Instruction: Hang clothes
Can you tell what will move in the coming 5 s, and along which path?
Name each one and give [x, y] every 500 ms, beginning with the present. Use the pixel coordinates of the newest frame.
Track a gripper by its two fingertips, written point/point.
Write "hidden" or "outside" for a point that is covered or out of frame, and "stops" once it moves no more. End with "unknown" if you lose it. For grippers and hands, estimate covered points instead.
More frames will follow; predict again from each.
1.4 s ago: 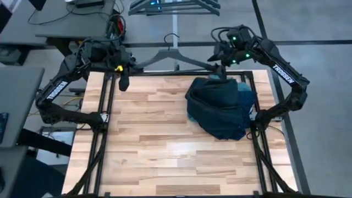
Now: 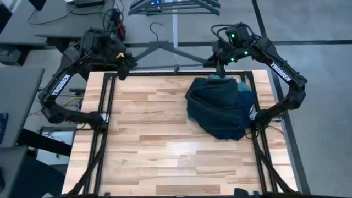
gray clothes hanger: [162, 54] [164, 54] [165, 43] [165, 26] [170, 11] [174, 8] stops
left gripper: [137, 62]/[137, 65] [137, 57]/[138, 63] [136, 49]/[138, 56] [135, 38]/[138, 45] [135, 38]/[138, 44] [135, 40]/[138, 46] [138, 47]/[141, 51] [144, 59]/[147, 64] [151, 71]/[153, 75] [151, 75]/[155, 80] [151, 79]/[154, 84]
right gripper: [203, 66]/[203, 63] [205, 69]/[205, 66] [203, 62]/[204, 59] [199, 48]/[200, 45] [197, 34]/[198, 32] [199, 33]/[202, 28] [212, 40]/[217, 34] [229, 57]/[233, 50] [236, 85]/[239, 79] [234, 96]/[237, 91] [224, 110]/[225, 105]

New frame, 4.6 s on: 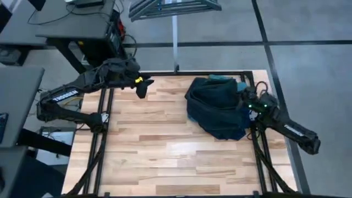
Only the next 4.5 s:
left gripper: [151, 76]/[155, 81] [151, 80]/[154, 85] [153, 85]/[155, 91] [149, 101]/[150, 107] [141, 114]/[141, 120] [139, 116]/[139, 122] stops
right gripper: [233, 98]/[236, 92] [222, 113]/[223, 108] stops

